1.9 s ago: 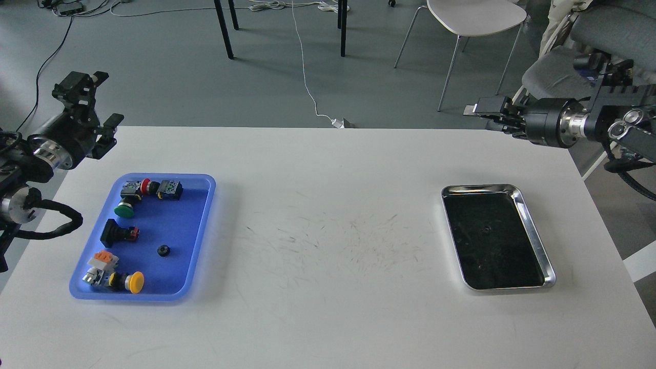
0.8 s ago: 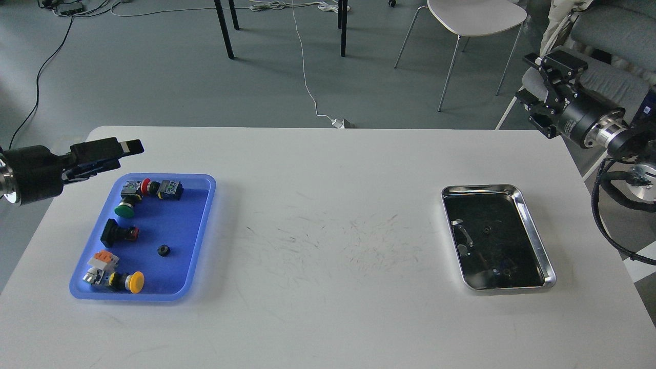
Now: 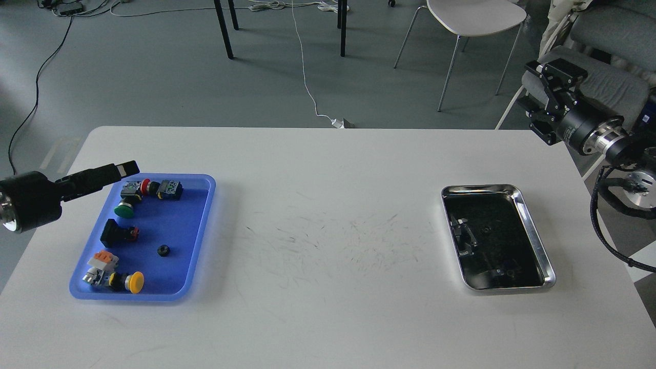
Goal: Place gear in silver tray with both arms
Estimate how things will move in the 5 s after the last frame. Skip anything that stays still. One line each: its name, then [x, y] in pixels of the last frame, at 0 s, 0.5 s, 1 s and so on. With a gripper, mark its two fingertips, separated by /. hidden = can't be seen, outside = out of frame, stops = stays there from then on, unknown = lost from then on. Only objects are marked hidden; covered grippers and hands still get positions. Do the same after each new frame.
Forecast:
robot's left gripper: [128, 160]/[105, 174] [172, 206]/[144, 197] [187, 238]/[161, 222] [175, 249]/[151, 232] [176, 251]/[154, 234] [170, 256]/[151, 240] [173, 256]/[156, 242] [172, 252]/[157, 240] [176, 256]/[161, 244] [176, 255]/[165, 246] [168, 253]/[165, 250]

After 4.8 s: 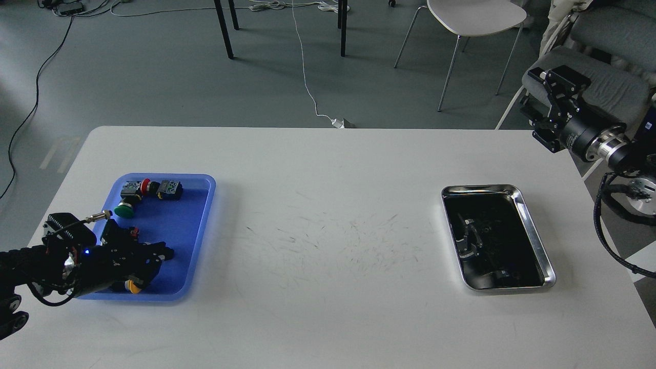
small black gear: [165, 250] [153, 242] [179, 212] [252, 197] [328, 227] [364, 247] [378, 253] [388, 251] [384, 245] [385, 232] [386, 226]
robot's left gripper: [171, 252]/[166, 249] [156, 250]/[154, 248] [164, 190]/[162, 189] [250, 198]/[248, 195] [333, 241]/[332, 238] [373, 254]/[371, 251] [383, 257]/[381, 254] [393, 254]/[391, 251] [389, 248]/[387, 244] [382, 239]/[379, 236] [390, 224]/[388, 221]
robot's right gripper: [532, 71]/[524, 106] [531, 73]/[523, 107] [528, 78]/[520, 112] [527, 79]/[520, 112] [529, 77]/[521, 111] [541, 66]/[530, 102] [567, 54]/[545, 93] [575, 56]/[552, 94] [573, 59]/[550, 97] [570, 65]/[548, 102] [572, 72]/[550, 109]

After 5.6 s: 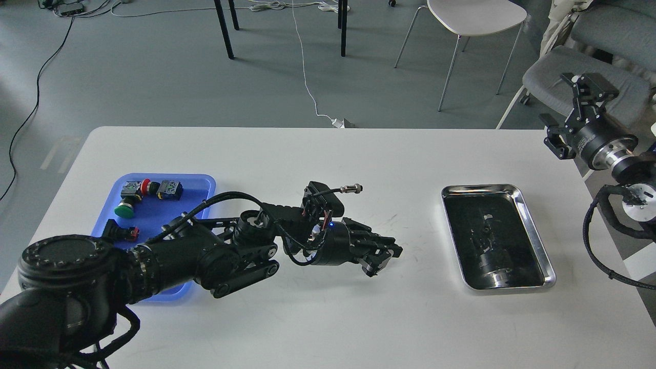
small black gear: [393, 248] [388, 246] [382, 248] hidden [379, 250] stops
robot's left gripper: [398, 247]/[395, 244] [396, 246]/[390, 240] [399, 247]/[390, 237] [406, 236]/[390, 222] [420, 179]/[397, 169] [398, 107]/[371, 108] [295, 49]/[277, 70] [202, 54]/[194, 84] [169, 56]/[170, 90] [148, 56]/[157, 93] [134, 51]/[156, 89]
robot's right gripper: [565, 75]/[543, 112] [564, 75]/[543, 112] [565, 75]/[544, 112] [562, 78]/[543, 115] [527, 67]/[520, 106] [479, 66]/[491, 98] [432, 88]/[454, 112] [420, 105]/[446, 122] [396, 143]/[424, 139] [384, 147]/[411, 144] [389, 194]/[412, 171]

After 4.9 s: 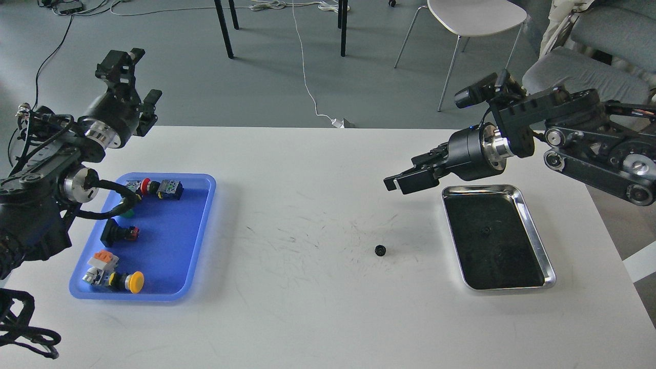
small black gear: [379, 250] [379, 250] [379, 250] [379, 250] [379, 250] [379, 250] [379, 250] [379, 250] [380, 248] [391, 232] [454, 198]
robot's left gripper: [135, 52]/[156, 90] [116, 65]/[144, 102] [100, 75]/[132, 109] [91, 77]/[126, 111] [83, 73]/[120, 105] [82, 72]/[118, 105] [83, 73]/[119, 106] [83, 73]/[119, 106] [82, 78]/[118, 110] [85, 80]/[120, 113] [91, 82]/[124, 115]
robot's right gripper: [388, 189]/[413, 168] [392, 232]/[410, 201] [401, 249]/[415, 221] [383, 260]/[395, 235] [377, 264]/[387, 242] [377, 262]/[386, 244] [375, 260]/[382, 245] [380, 260]/[385, 249] [382, 254]/[384, 250] [386, 231]/[387, 230] [459, 198]/[459, 198]

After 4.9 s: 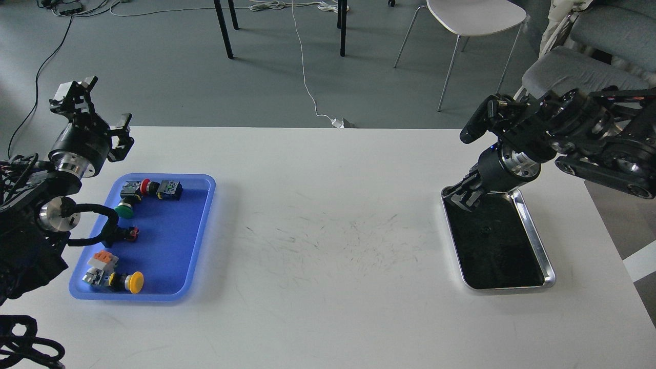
small black gear: [450, 194] [475, 220] [501, 246] [504, 252] [499, 251] stops
robot's left gripper: [90, 82]/[124, 115] [91, 85]/[125, 118] [92, 91]/[125, 123] [92, 91]/[125, 123] [91, 91]/[124, 123] [91, 91]/[124, 123] [91, 91]/[124, 123] [98, 107]/[128, 140] [98, 110]/[126, 143] [73, 109]/[103, 143] [63, 97]/[98, 131]
robot's right gripper: [445, 196]/[445, 195] [495, 227]/[495, 227] [508, 253]/[508, 253] [507, 253]/[507, 252] [502, 257]/[503, 255] [499, 256]/[505, 246] [495, 256]/[504, 242] [462, 206]/[481, 190] [483, 118]/[507, 120] [544, 51]/[553, 82] [557, 59]/[551, 97]

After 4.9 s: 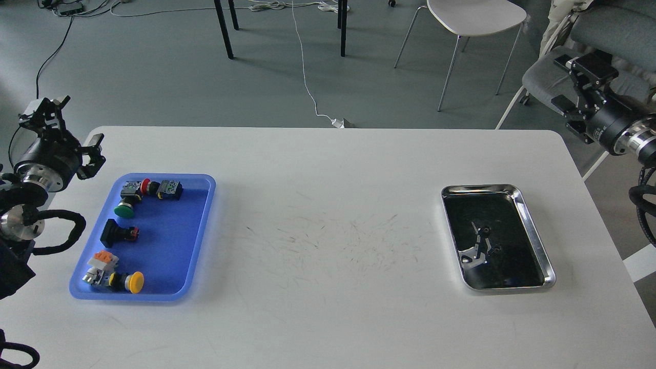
robot's left gripper: [63, 100]/[97, 134] [86, 86]/[118, 123] [131, 91]/[161, 126] [168, 87]/[197, 122] [162, 68]/[190, 106] [175, 70]/[204, 106] [175, 74]/[203, 110] [171, 84]/[196, 122] [159, 110]/[181, 148] stops
robot's right gripper: [559, 58]/[555, 95] [500, 70]/[495, 109] [451, 79]/[442, 120] [472, 71]/[449, 112] [481, 62]/[456, 104] [490, 55]/[462, 96] [488, 56]/[460, 97] [490, 53]/[462, 94] [489, 55]/[461, 96] [484, 56]/[456, 97] [479, 56]/[451, 97]

